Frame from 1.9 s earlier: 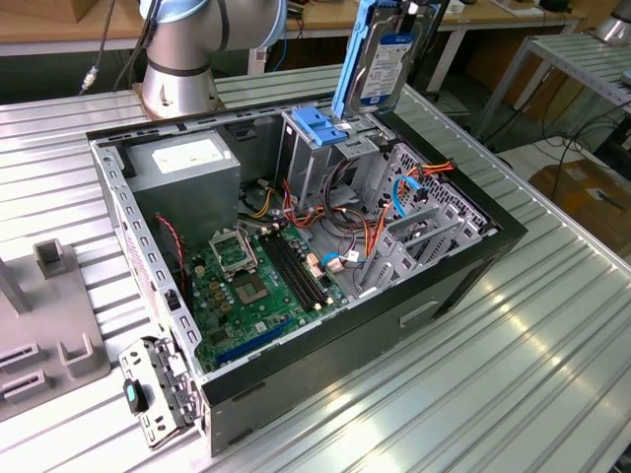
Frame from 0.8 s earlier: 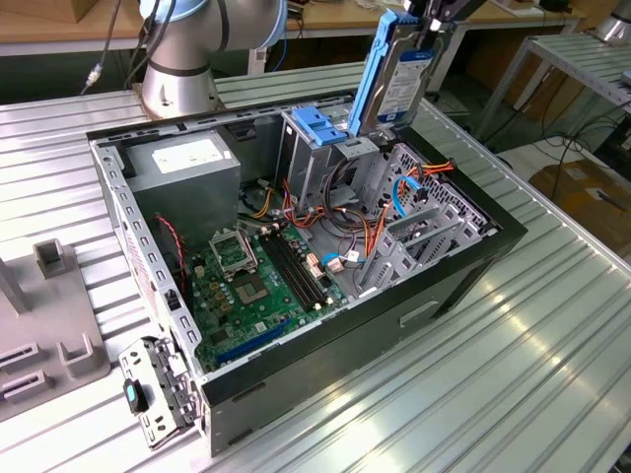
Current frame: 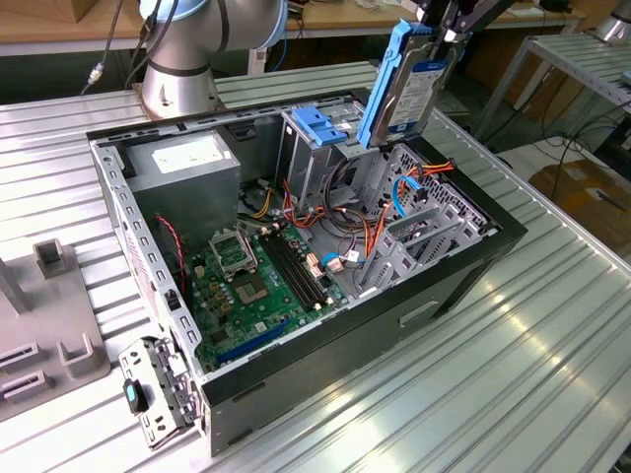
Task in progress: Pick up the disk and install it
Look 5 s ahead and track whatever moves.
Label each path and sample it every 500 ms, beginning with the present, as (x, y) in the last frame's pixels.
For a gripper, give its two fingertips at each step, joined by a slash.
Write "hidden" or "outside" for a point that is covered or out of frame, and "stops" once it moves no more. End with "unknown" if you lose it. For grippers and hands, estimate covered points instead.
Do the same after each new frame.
hard disk in blue caddy: (409, 84) (410, 85) (411, 86) (412, 87) (414, 89) (423, 98) (431, 107) (439, 116) (449, 127) (455, 138) (456, 144)
gripper: (423, 46)/(437, 57) (425, 47)/(439, 58) (425, 47)/(439, 58) (425, 47)/(439, 58) (427, 48)/(441, 60) (436, 56)/(451, 68) (448, 65)/(463, 78) (458, 75)/(474, 88) (468, 85)/(485, 99) (477, 96)/(494, 111) (477, 101)/(495, 116)

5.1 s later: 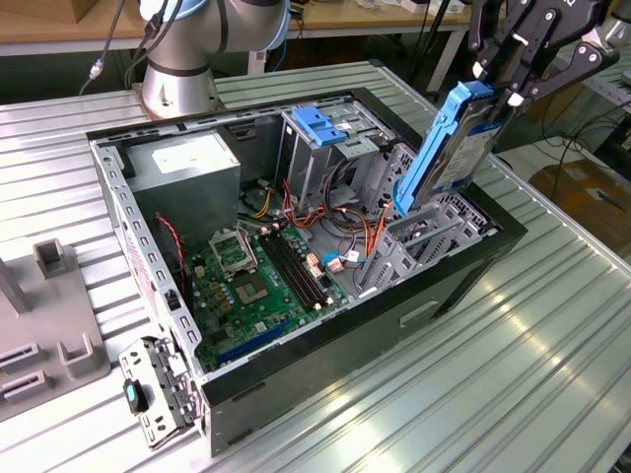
hard disk in blue caddy: (456, 146) (456, 149) (455, 152) (455, 156) (453, 164) (451, 167) (450, 170) (449, 172) stops
gripper: (477, 102)/(495, 117) (476, 106)/(494, 121) (476, 106)/(493, 122) (476, 111)/(494, 126) (473, 121)/(491, 136) (470, 127)/(489, 141) (469, 130)/(487, 145) stops

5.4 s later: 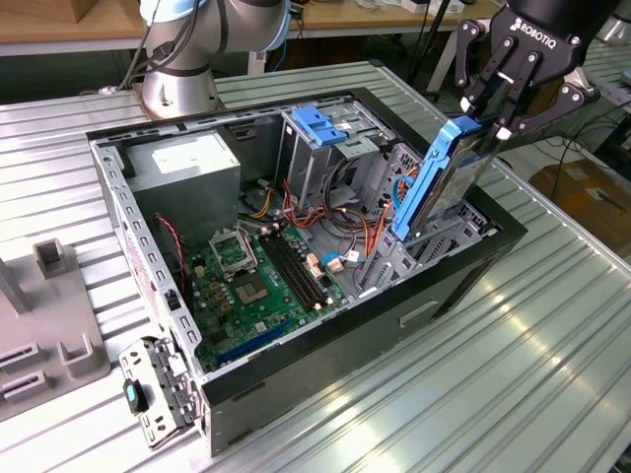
hard disk in blue caddy: (446, 175) (444, 179) (439, 188) (436, 195) (433, 202) (432, 203) (432, 203) (431, 206) (425, 217) (419, 228) (413, 238)
gripper: (466, 134)/(484, 148) (464, 137)/(481, 152) (460, 145)/(477, 159) (455, 155)/(472, 169) (453, 161)/(469, 175) (453, 161)/(469, 175) (452, 162)/(468, 177) (452, 162)/(468, 176) (452, 162)/(468, 176) (450, 160)/(471, 178) (444, 166)/(465, 185)

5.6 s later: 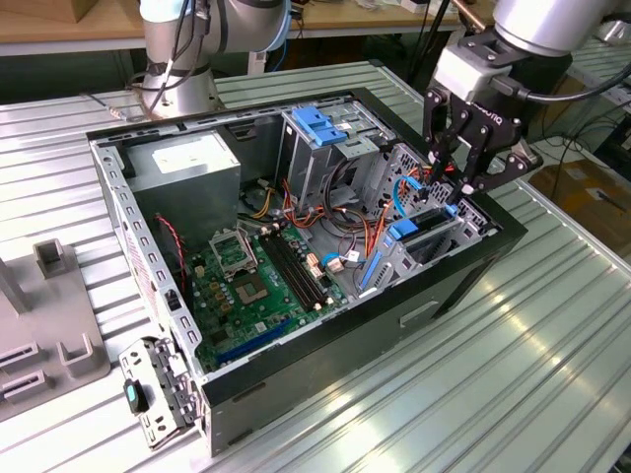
gripper: (436, 178)/(456, 197) (430, 188)/(450, 206) (427, 194)/(446, 212) (423, 200)/(441, 218) (423, 201)/(441, 219) (422, 201)/(441, 219) (423, 201)/(441, 219) (424, 200)/(442, 218) (427, 194)/(446, 212) (428, 192)/(447, 210) (430, 185)/(448, 202)

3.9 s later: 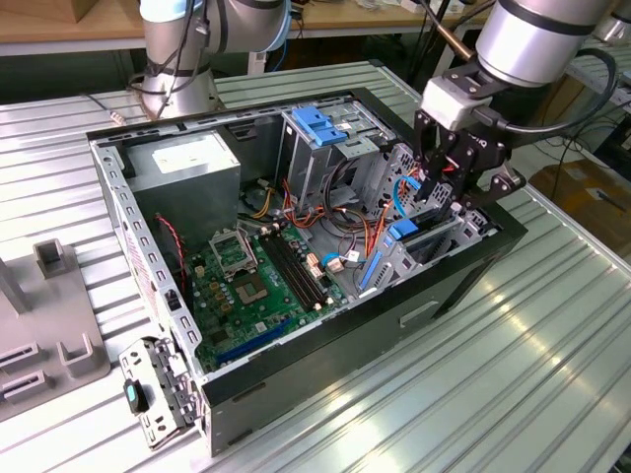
gripper: (426, 195)/(445, 214) (427, 193)/(446, 211) (430, 186)/(448, 203) (431, 181)/(449, 198) (428, 181)/(446, 197) (427, 182)/(445, 199) (425, 184)/(443, 200) (425, 184)/(443, 200) (429, 188)/(439, 197) (434, 192)/(434, 192) (434, 192)/(434, 192)

